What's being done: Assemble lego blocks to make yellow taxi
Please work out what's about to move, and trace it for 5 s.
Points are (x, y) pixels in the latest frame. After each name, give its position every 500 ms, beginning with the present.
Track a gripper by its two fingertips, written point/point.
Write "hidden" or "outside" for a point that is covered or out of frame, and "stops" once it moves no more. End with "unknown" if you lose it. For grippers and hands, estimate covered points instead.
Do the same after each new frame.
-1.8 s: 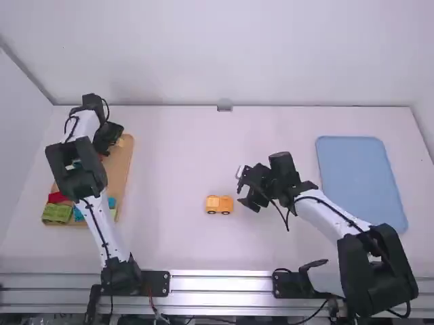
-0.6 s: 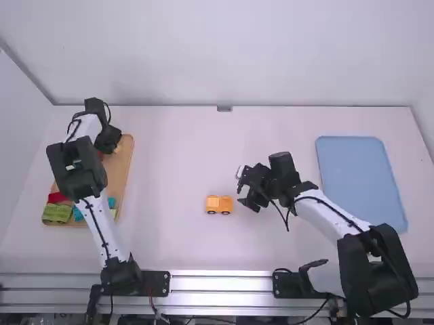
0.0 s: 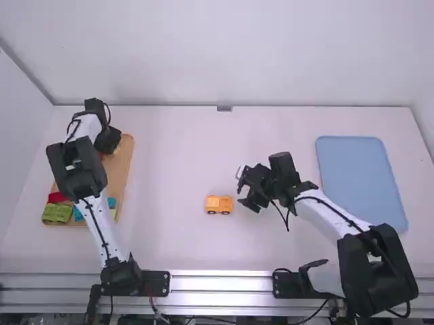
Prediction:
small yellow brick: (113, 148) (139, 146) (164, 144) (189, 143) hidden hidden hidden hidden hidden hidden (253, 204)
robot's left gripper: (111, 152)/(115, 146) (110, 154)/(114, 148) (126, 136)/(132, 130) (186, 140)/(193, 140) (225, 164)/(229, 170) (251, 190)/(252, 198) (256, 198)/(256, 205) (253, 192)/(255, 214) (245, 180)/(251, 206) (221, 152)/(235, 177) (168, 146)/(193, 162)
robot's right gripper: (239, 200)/(248, 174) (239, 199)/(248, 174) (237, 195)/(248, 170) (249, 170)/(269, 154) (271, 171)/(298, 160) (288, 183)/(317, 178) (289, 184)/(318, 179) (289, 184)/(318, 179) (291, 181)/(321, 176) (271, 172)/(297, 160) (251, 186)/(263, 163)

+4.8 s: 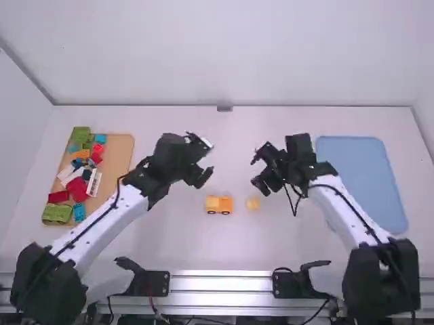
small yellow brick: (253, 204) hidden hidden hidden hidden hidden hidden (254, 213) (253, 212) (256, 208) (258, 208)
robot's left gripper: (190, 147)/(212, 167) (147, 150)/(177, 158) (143, 150)/(174, 156) (143, 150)/(174, 156) (143, 150)/(174, 156) (143, 149)/(174, 155) (143, 144)/(174, 150) stops
robot's right gripper: (252, 181)/(270, 162) (256, 206)/(260, 180) (252, 217)/(252, 192) (251, 216)/(252, 194) (251, 212)/(252, 199) (250, 209)/(252, 201) (248, 205)/(252, 201) (246, 213)/(259, 208) (248, 212)/(251, 212) (253, 203)/(258, 206) (256, 205)/(257, 212)

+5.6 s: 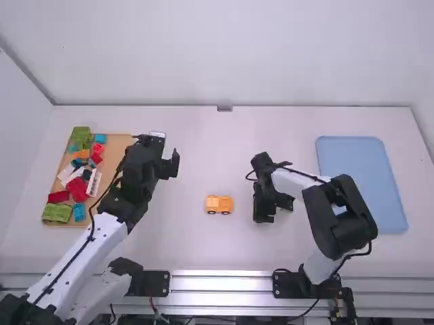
small yellow brick: hidden (258, 209) (258, 209) (258, 209) (258, 209) (258, 208) (258, 208) (258, 207) (253, 201) (240, 193) (231, 200)
robot's left gripper: (143, 145)/(174, 150) (145, 145)/(176, 151) (145, 145)/(176, 151) (160, 146)/(187, 161) (203, 166)/(212, 193) (210, 164)/(216, 192) (211, 165)/(217, 194) (211, 165)/(218, 194) (216, 185)/(216, 214) (218, 193)/(218, 219) (217, 197)/(218, 213)
robot's right gripper: (258, 197)/(259, 221) (257, 172)/(269, 197) (258, 165)/(286, 162) (247, 188)/(255, 165) (256, 204)/(258, 178) (257, 218)/(260, 193) (257, 217)/(258, 197) (257, 211)/(257, 204) (255, 204)/(254, 197) (240, 198)/(239, 190) (232, 204)/(230, 196)

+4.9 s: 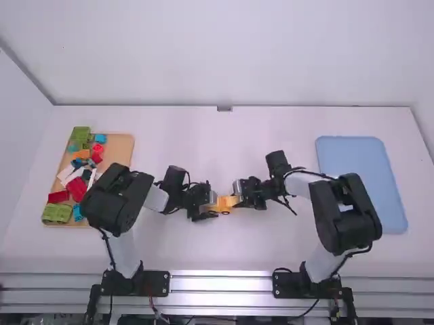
small yellow brick: (232, 200) (228, 199) (224, 198) (224, 198) (224, 198) (224, 198) (224, 198) (225, 197) (225, 197) (225, 194) (225, 193)
robot's left gripper: (217, 196)/(218, 215) (217, 197)/(218, 213) (216, 194)/(218, 209) (216, 194)/(218, 209) (216, 194)/(218, 210) (216, 194)/(218, 210) (216, 194)/(218, 210) (216, 194)/(217, 209) (216, 194)/(218, 210) (217, 189)/(218, 205) (216, 185)/(217, 209)
robot's right gripper: (233, 205)/(232, 197) (226, 205)/(225, 197) (226, 202)/(225, 195) (225, 202)/(225, 194) (225, 205)/(225, 191) (224, 198)/(224, 195) (226, 196)/(226, 196) (223, 196)/(223, 196) (222, 193)/(222, 193) (231, 174)/(243, 150) (233, 174)/(247, 152)

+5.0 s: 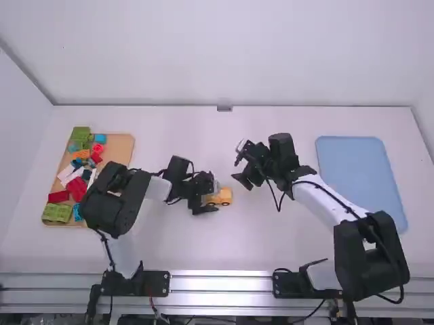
robot's left gripper: (216, 185)/(217, 209) (190, 156)/(202, 182) (143, 126)/(172, 143) (110, 111)/(145, 114) (89, 109)/(124, 105) (69, 115)/(98, 104) (68, 147)/(86, 133) (75, 151)/(87, 136) (77, 162)/(90, 142) (79, 161)/(88, 144) (82, 163)/(89, 150)
robot's right gripper: (233, 174)/(247, 152) (233, 170)/(248, 148) (232, 164)/(248, 142) (227, 164)/(242, 142) (233, 160)/(250, 139) (224, 165)/(240, 143) stops

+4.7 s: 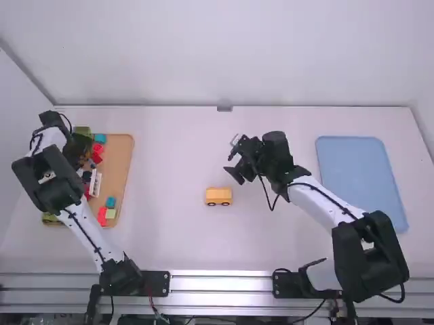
orange brick: (81, 155) hidden hidden hidden hidden hidden (141, 139) (195, 157) (197, 158) (172, 147) (138, 135)
small green brick: hidden hidden hidden hidden hidden (80, 123) (148, 137) (202, 158) (204, 161) (181, 148) (128, 133)
robot's left gripper: (81, 163)/(89, 147) (82, 163)/(88, 153) (78, 161)/(83, 152) (80, 163)/(84, 156) (76, 154)/(80, 147) (70, 138)/(74, 131) (145, 140)/(151, 139) (198, 158)/(202, 162) (201, 161)/(204, 167) (180, 157)/(186, 159) (114, 143)/(121, 140)
robot's right gripper: (225, 167)/(241, 145) (225, 167)/(241, 145) (225, 168)/(241, 146) (225, 168)/(241, 146) (225, 168)/(241, 145) (224, 163)/(240, 141) (221, 145)/(238, 124) (223, 154)/(229, 133) (227, 162)/(227, 139) stops

